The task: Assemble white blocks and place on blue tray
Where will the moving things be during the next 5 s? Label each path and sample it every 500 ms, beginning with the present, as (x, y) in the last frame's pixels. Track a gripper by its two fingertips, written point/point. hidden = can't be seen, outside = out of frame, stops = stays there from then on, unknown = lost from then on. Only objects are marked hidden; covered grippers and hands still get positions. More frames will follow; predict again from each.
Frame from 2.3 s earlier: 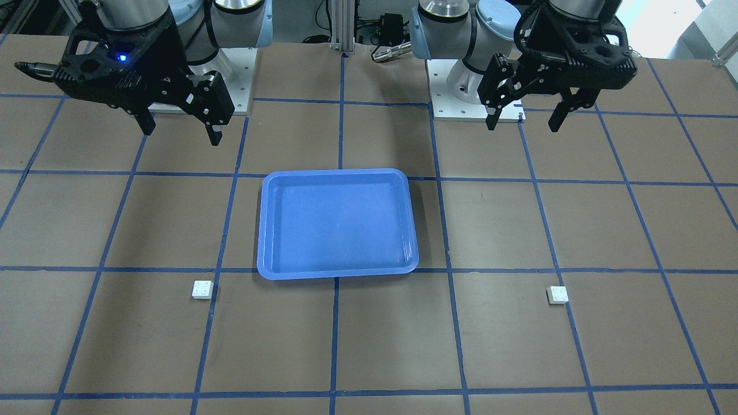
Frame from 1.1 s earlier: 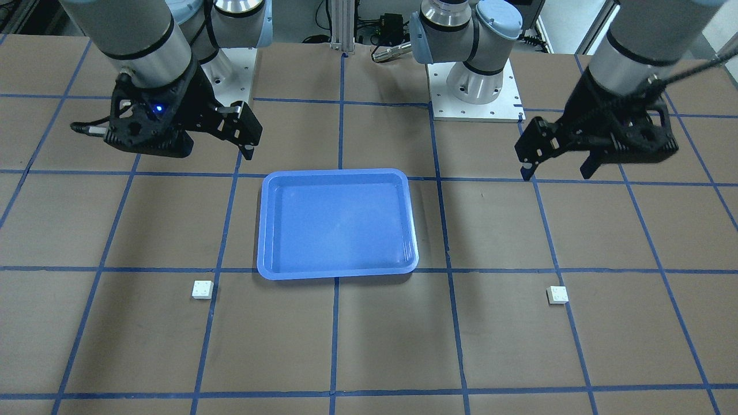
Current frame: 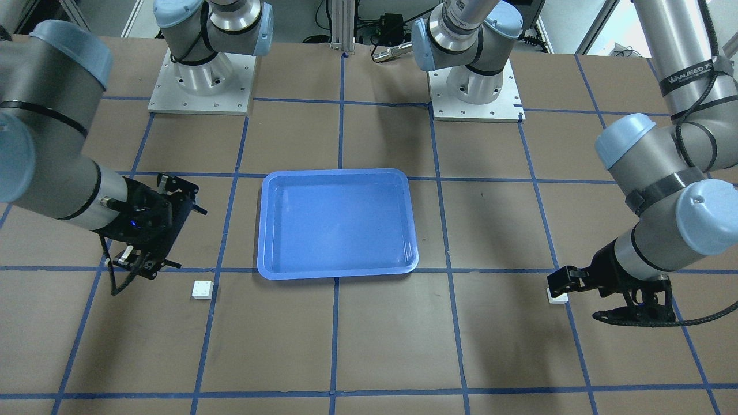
small white block: (557, 295) (557, 295) (557, 295) (557, 295) (557, 295) (536, 284) hidden hidden hidden hidden hidden
robot's left gripper: (597, 292)/(552, 292) (578, 294)/(538, 290) (573, 291)/(536, 286) (564, 289)/(537, 286) (560, 290)/(545, 288) (553, 283)/(538, 283) (486, 259)/(470, 258) (413, 234)/(398, 233) (379, 221)/(364, 222) (358, 209)/(344, 210) (355, 215)/(340, 216)
robot's right gripper: (204, 214)/(180, 262) (161, 225)/(147, 273) (178, 233)/(162, 275) (197, 242)/(181, 281) (200, 253)/(185, 292) (202, 262)/(188, 302) (212, 263)/(201, 305) (209, 265)/(199, 306) stops

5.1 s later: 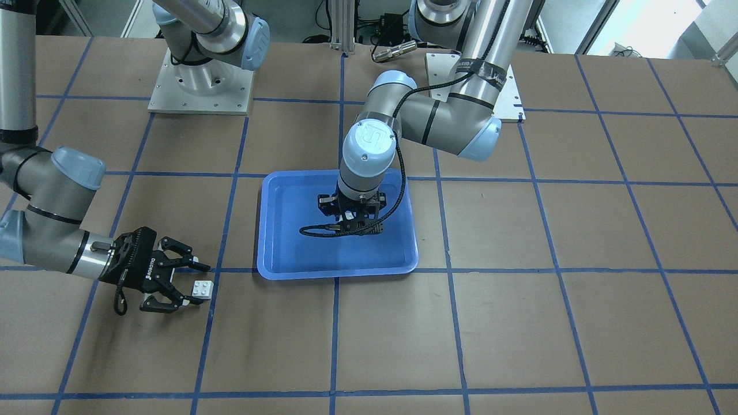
small white block: (202, 289) (202, 287) (213, 276) (244, 248) (275, 221) (300, 206) (312, 216) (324, 226) (328, 225) (327, 218) (326, 212)
robot's left gripper: (356, 217)/(338, 217) (364, 219)/(329, 220) (377, 222)/(340, 223) (373, 221)/(364, 221) (355, 217)/(355, 217) stops
robot's right gripper: (209, 270)/(202, 301) (209, 277)/(205, 295) (209, 276)/(205, 292) (234, 240)/(231, 255) (277, 205)/(277, 220) (311, 199)/(312, 213) (333, 223)/(332, 237) (334, 226)/(333, 240) (333, 221)/(331, 235) (331, 219)/(329, 233) (331, 207)/(329, 221)

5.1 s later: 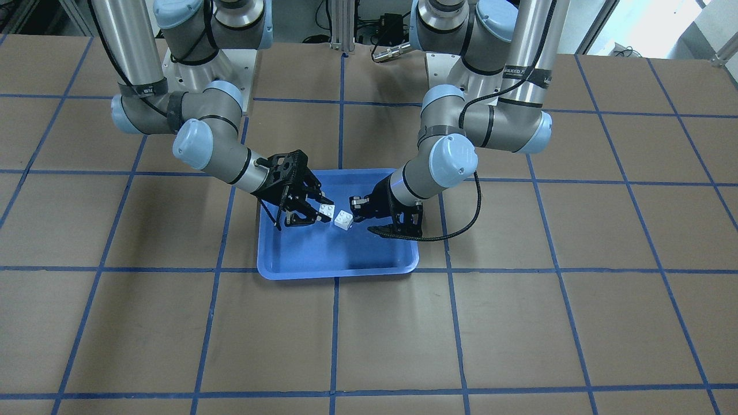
robot's left gripper: (355, 219)/(355, 219) (355, 219)/(355, 219) (355, 219)/(355, 219) (355, 219)/(355, 219) (355, 219)/(355, 219) (355, 219)/(355, 219) (355, 219)/(355, 219) (353, 218)/(353, 218) (350, 217)/(350, 217) (354, 224)/(353, 224) (375, 234)/(374, 234)
robot's right gripper: (331, 207)/(329, 220) (332, 205)/(330, 219) (333, 206)/(331, 220) (333, 209)/(331, 222) (333, 209)/(331, 223) (333, 202)/(328, 229) (331, 203)/(321, 238) (323, 215)/(308, 252) (309, 224)/(288, 267) (274, 222)/(239, 267) (223, 203)/(173, 243)

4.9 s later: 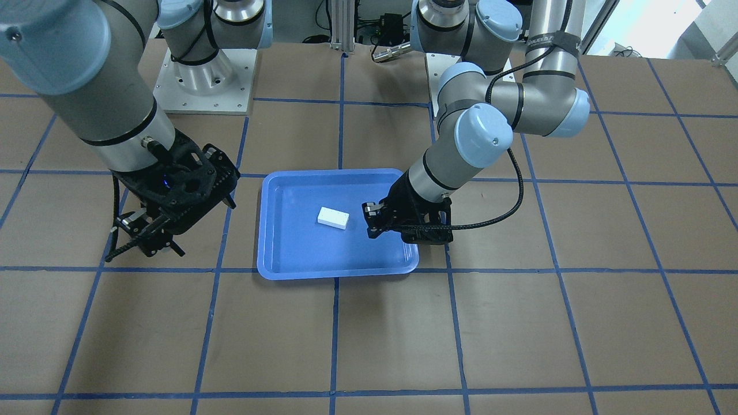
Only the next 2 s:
robot's left gripper: (371, 234)/(370, 234) (405, 212)/(405, 212) (443, 180)/(423, 175) (512, 145)/(459, 138) (549, 144)/(491, 140)
robot's right gripper: (231, 207)/(184, 249) (193, 182)/(126, 198) (198, 129)/(134, 131) (213, 125)/(152, 126) (215, 132)/(154, 132)

